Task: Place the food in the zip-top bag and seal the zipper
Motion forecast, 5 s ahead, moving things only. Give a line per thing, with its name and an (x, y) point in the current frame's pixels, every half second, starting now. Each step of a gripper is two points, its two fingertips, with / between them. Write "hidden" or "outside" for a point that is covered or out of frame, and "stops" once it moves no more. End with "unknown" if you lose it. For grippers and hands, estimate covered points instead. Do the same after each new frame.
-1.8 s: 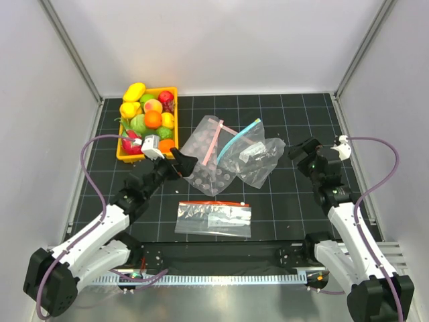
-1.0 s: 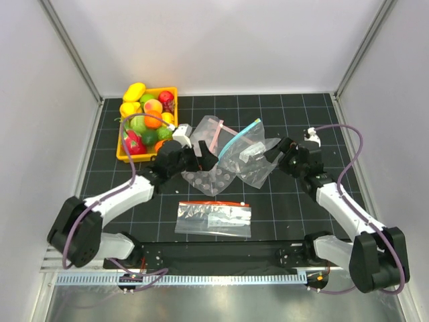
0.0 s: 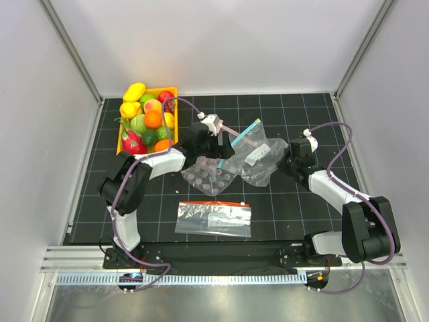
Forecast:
clear bag with blue zipper: (253, 154) (253, 155) (259, 160) (272, 186) (269, 176) (259, 167) (246, 161) (246, 162) (250, 161) (252, 161) (254, 161)
robot's left gripper: (218, 151)/(234, 152) (233, 154)/(235, 154) (243, 158)/(243, 158) (256, 173)/(256, 173) (253, 168)/(253, 168) (251, 161)/(251, 161) (259, 169)/(259, 170) (259, 172)/(259, 172) stops
robot's right gripper: (278, 165)/(278, 165) (278, 164)/(278, 164) (276, 148)/(292, 156) (267, 154)/(283, 160) (265, 156)/(281, 161) (261, 154)/(276, 159) (252, 156)/(266, 161) (256, 154)/(269, 160) (263, 151)/(276, 158) (257, 153)/(269, 159) (255, 156)/(265, 161)

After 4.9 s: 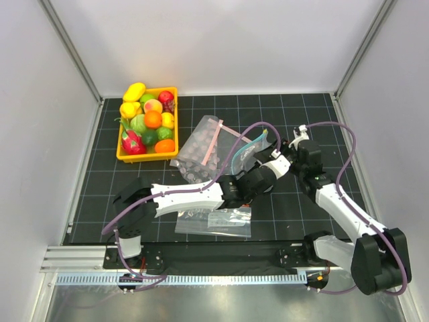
clear bag with blue zipper: (254, 161) (257, 164) (258, 167) (258, 168) (257, 169) (257, 170) (258, 169) (256, 161) (254, 155) (246, 158) (245, 157)
robot's left gripper: (259, 174)/(259, 174) (256, 172)/(261, 177) (244, 160)/(264, 175) (214, 145)/(237, 150) (235, 158)/(244, 162) (242, 164)/(243, 164) (241, 160)/(242, 160) (234, 154)/(234, 154) (229, 155)/(229, 155) (219, 158)/(220, 158) (217, 155)/(218, 155)
robot's right gripper: (255, 155)/(265, 161) (260, 160)/(260, 160) (260, 159)/(260, 159) (261, 159)/(261, 159) (258, 159)/(259, 160) (254, 155)/(270, 157) (256, 162)/(268, 163) (264, 160)/(264, 160) (253, 142)/(253, 142) (256, 151)/(256, 151) (250, 154)/(250, 154)

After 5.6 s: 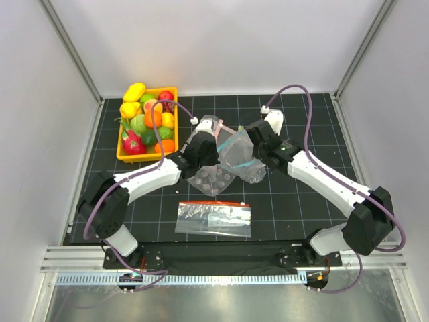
flattened orange fruit: (165, 146) (165, 146) hidden hidden (165, 146) (165, 146) (173, 140) (190, 140) (208, 145) (221, 150) (229, 154)
dark green avocado: (149, 138) (149, 138) hidden hidden hidden hidden hidden hidden (158, 148) stops
round orange: (153, 119) (153, 119) (153, 119) (153, 119) (153, 119) (153, 119) (152, 127) (152, 131) stops
robot's left gripper: (216, 154)/(217, 154) (203, 153)/(224, 153) (164, 143)/(188, 137) (152, 150)/(174, 143) (152, 149)/(173, 142) (154, 151)/(172, 144) (165, 144)/(184, 138) (172, 145)/(192, 140) (197, 147)/(218, 147) (213, 150)/(231, 153) (222, 157)/(240, 161)
robot's right gripper: (261, 149)/(261, 149) (264, 148)/(264, 148) (262, 148)/(262, 148) (262, 148)/(262, 148) (261, 148)/(261, 148) (261, 149)/(261, 149) (260, 149)/(260, 149) (259, 149)/(259, 149) (254, 151)/(254, 151) (245, 155)/(245, 155) (245, 156)/(245, 156)

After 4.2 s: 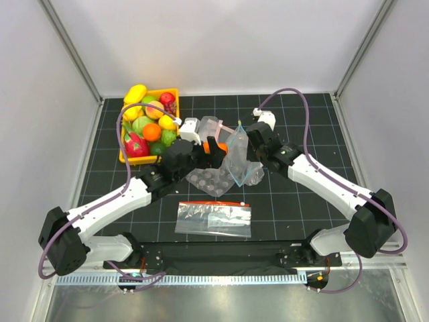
clear bag with blue zipper: (244, 157) (246, 159) (247, 162) (249, 163) (250, 163) (251, 163) (252, 162) (252, 162) (251, 160) (249, 157) (246, 153)
flattened orange fruit: (216, 148) (224, 152) (233, 155) (237, 163) (235, 175) (235, 174) (236, 172) (236, 172) (236, 170) (237, 168) (238, 165)
robot's left gripper: (204, 149)/(224, 151) (219, 152)/(237, 157) (223, 157)/(242, 161) (228, 158)/(248, 164) (228, 155)/(248, 161) (226, 153)/(246, 160) (205, 146)/(229, 149) (218, 160)/(235, 163) (224, 159)/(227, 160) (226, 160)/(229, 161) (227, 151)/(227, 151)
robot's right gripper: (251, 152)/(251, 152) (242, 155)/(242, 155) (247, 155)/(247, 155) (251, 154)/(251, 154) stops

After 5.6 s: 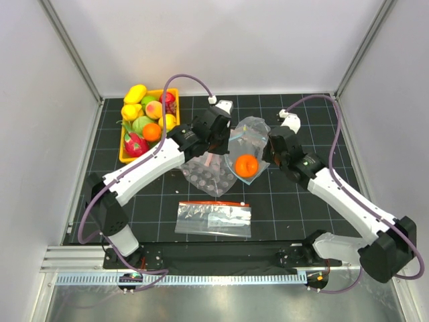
clear bag with blue zipper: (249, 149) (248, 151) (258, 157) (251, 155) (254, 156) (251, 155) (257, 158) stops
flattened orange fruit: (246, 166) (249, 166) (251, 169) (246, 161) (251, 161) (253, 162) (270, 167) stops
robot's left gripper: (227, 147)/(227, 147) (231, 152)/(231, 153) (235, 160)/(235, 160) (233, 152)/(233, 152) (240, 145)/(240, 145) (232, 145)/(232, 145) (218, 154)/(234, 157) (192, 143)/(217, 145) (166, 142)/(189, 135) (151, 149)/(173, 140) (151, 153)/(169, 147)
robot's right gripper: (265, 150)/(265, 150) (270, 145)/(270, 145) (276, 146)/(276, 146) (273, 147)/(273, 147) (265, 150)/(265, 150) (280, 141)/(280, 141) (274, 146)/(274, 146) (272, 146)/(272, 146) stops

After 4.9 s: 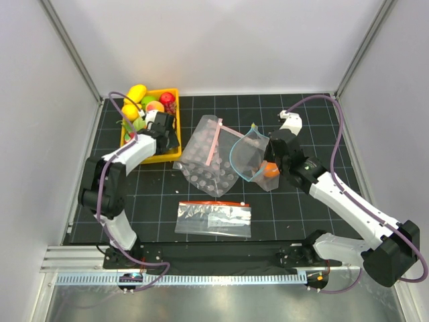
dark green avocado: hidden hidden hidden (236, 150) (251, 159) (255, 159) stops
robot's left gripper: (150, 153)/(170, 145) (155, 152)/(167, 147) (171, 148)/(185, 143) (227, 152)/(240, 158) (242, 161)/(256, 168) (235, 155)/(256, 167) (202, 140)/(227, 146) (149, 142)/(171, 133) (144, 139)/(164, 129) (141, 136)/(159, 127) (145, 137)/(159, 128)

